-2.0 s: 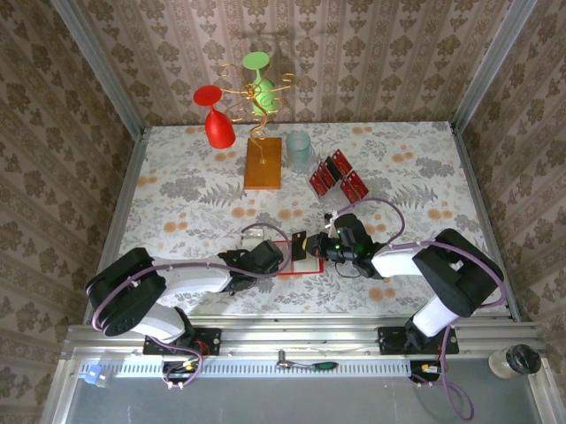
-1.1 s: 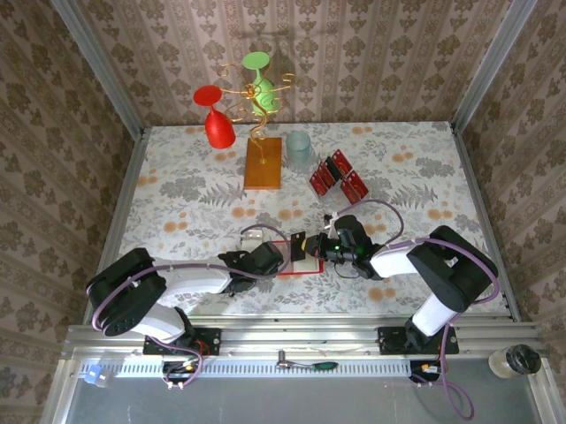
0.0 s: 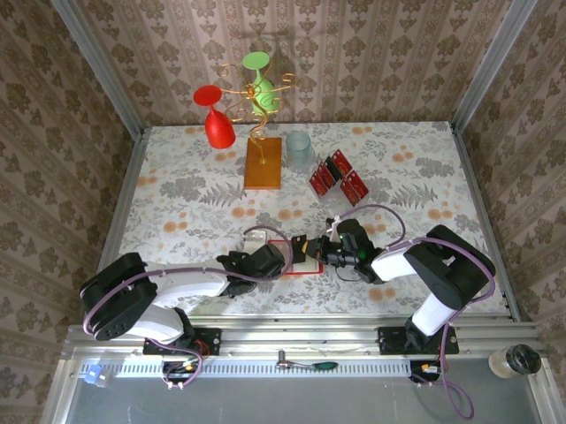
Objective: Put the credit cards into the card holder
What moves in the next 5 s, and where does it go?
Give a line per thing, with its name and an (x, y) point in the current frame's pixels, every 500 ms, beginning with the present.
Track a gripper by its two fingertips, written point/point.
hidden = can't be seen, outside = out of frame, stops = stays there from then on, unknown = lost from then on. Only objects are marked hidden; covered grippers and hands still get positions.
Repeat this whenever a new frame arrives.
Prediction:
black credit card: (299, 249) (298, 250) (298, 251) (298, 253) (299, 255) (299, 257) (295, 256) (294, 256) (294, 256) (285, 256) (284, 256)
robot's right gripper: (304, 248)/(304, 248) (303, 249)/(304, 249) (304, 250)/(304, 250) (303, 252)/(304, 252) (303, 255)/(303, 255) (304, 257)/(305, 257) (301, 255)/(301, 256) (301, 249)/(308, 251) (301, 252)/(301, 252) (288, 254)/(288, 254) (289, 252)/(290, 252)

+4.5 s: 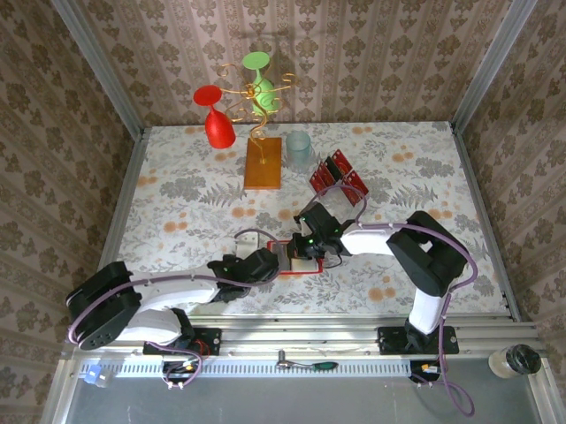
robot's left gripper: (239, 256)/(269, 257) (233, 260)/(263, 260) (232, 262)/(262, 262) (233, 262)/(262, 262) (232, 263)/(262, 263) (232, 263)/(262, 263) (232, 263)/(262, 263) (232, 263)/(262, 263) (223, 254)/(254, 251) (240, 246)/(272, 245) (264, 249)/(295, 252)
robot's right gripper: (288, 254)/(288, 254) (289, 252)/(290, 252) (290, 252)/(290, 252) (290, 254)/(290, 254) (287, 254)/(288, 254) (286, 251)/(287, 251) (290, 256)/(290, 256) (289, 258)/(290, 258) (291, 241)/(296, 241) (308, 237)/(310, 237) (309, 247)/(310, 247)

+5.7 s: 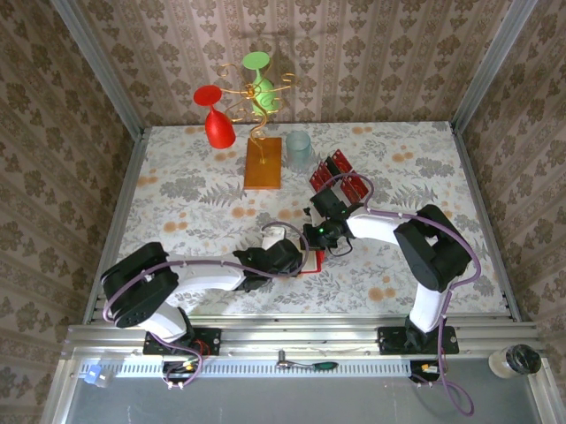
robot's left gripper: (264, 253)/(294, 256) (263, 257)/(290, 260) (263, 257)/(290, 260) (263, 257)/(290, 259) (259, 253)/(289, 255) (233, 250)/(264, 248) (227, 253)/(258, 251) (227, 256)/(258, 254) (230, 257)/(261, 256) (238, 255)/(268, 255) (240, 258)/(271, 259)
robot's right gripper: (302, 247)/(302, 247) (298, 244)/(305, 245) (298, 241)/(307, 242) (296, 241)/(304, 243) (291, 239)/(299, 241) (274, 246)/(284, 248) (268, 250)/(278, 252) (274, 243)/(282, 245) (280, 247)/(280, 247) (279, 251)/(280, 251) (277, 246)/(279, 247)

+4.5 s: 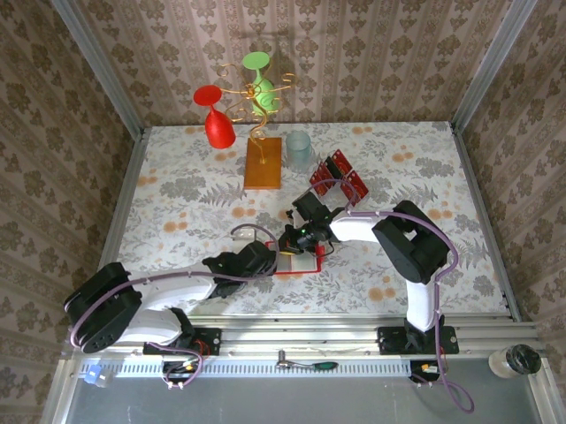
red credit card: (350, 193) (350, 193) hidden hidden (350, 193) (348, 193) (348, 193) (347, 193) (346, 193) (331, 200) (315, 207)
robot's right gripper: (279, 251)/(280, 251) (277, 246)/(279, 247) (300, 207)/(307, 209) (337, 192)/(347, 191) (343, 189)/(354, 187) (345, 189)/(354, 187) (345, 181)/(354, 178) (346, 187)/(355, 184) (345, 188)/(349, 187) (344, 187)/(345, 186) (328, 183)/(329, 183)

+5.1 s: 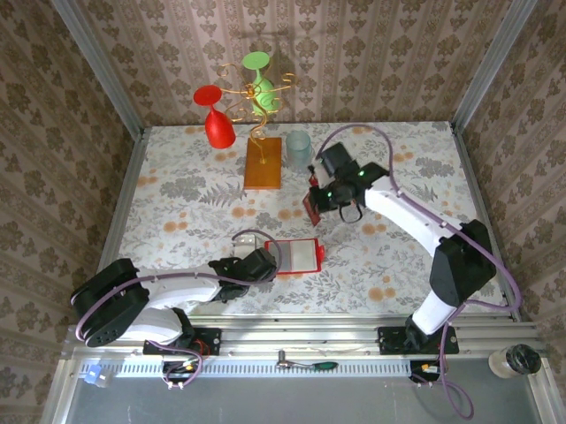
red credit card: (311, 209) (292, 247) (286, 250) (286, 250) (286, 250) (287, 249) (289, 246) stops
robot's right gripper: (314, 204)/(314, 204) (293, 241)/(294, 241) (290, 244)/(290, 244) (289, 245)/(289, 245) (289, 244)/(289, 244) (290, 242)/(291, 242) (301, 242)/(301, 242) stops

